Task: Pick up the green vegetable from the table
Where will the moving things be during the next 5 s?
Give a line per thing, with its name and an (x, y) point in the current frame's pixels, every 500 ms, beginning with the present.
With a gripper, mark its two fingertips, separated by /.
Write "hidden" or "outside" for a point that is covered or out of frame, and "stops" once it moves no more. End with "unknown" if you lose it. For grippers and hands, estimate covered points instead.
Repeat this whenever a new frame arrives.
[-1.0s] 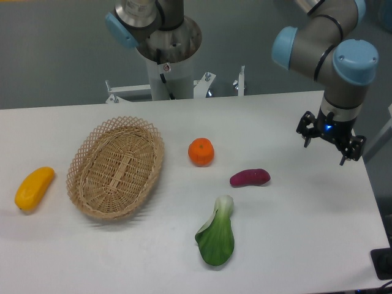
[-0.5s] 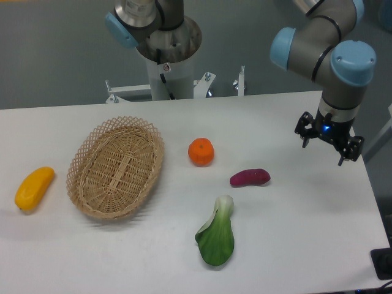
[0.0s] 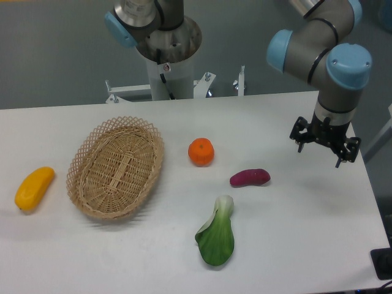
green bok choy: (217, 234) (217, 234) (217, 234) (217, 234) (217, 234) (216, 234) (220, 234) (239, 227) (276, 204) (302, 185) (311, 178)
gripper: (337, 163)/(303, 149) (315, 177)/(280, 166) (273, 200)/(239, 189) (240, 216)/(210, 202) (234, 225)/(203, 213) (234, 228)/(208, 220) (226, 226)/(218, 224) (241, 218)/(232, 216) (275, 194)/(265, 190) (306, 172)/(296, 168) (316, 168)/(306, 164)

